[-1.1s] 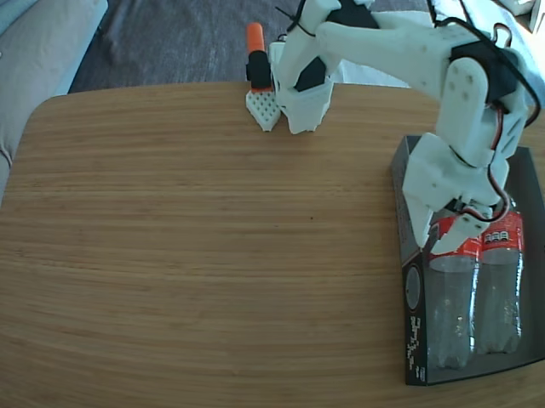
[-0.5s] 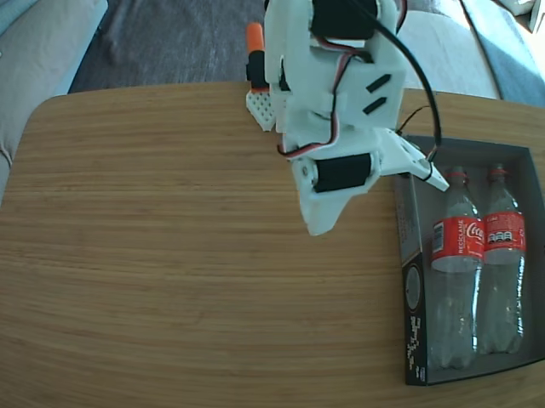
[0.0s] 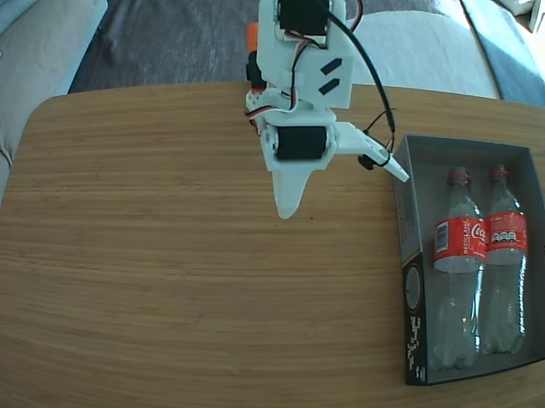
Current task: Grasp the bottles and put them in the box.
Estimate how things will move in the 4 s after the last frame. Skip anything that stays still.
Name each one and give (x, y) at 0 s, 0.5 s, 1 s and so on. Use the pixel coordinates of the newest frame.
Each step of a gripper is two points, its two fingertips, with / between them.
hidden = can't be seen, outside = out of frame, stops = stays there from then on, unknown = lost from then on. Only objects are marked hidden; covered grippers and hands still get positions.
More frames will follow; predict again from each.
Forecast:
gripper: (287, 212)/(287, 213) (265, 191)/(265, 192) (279, 187)/(279, 188) (283, 192)/(282, 193) (283, 191)/(282, 192) (270, 179)/(270, 180) (279, 180)/(279, 181) stops

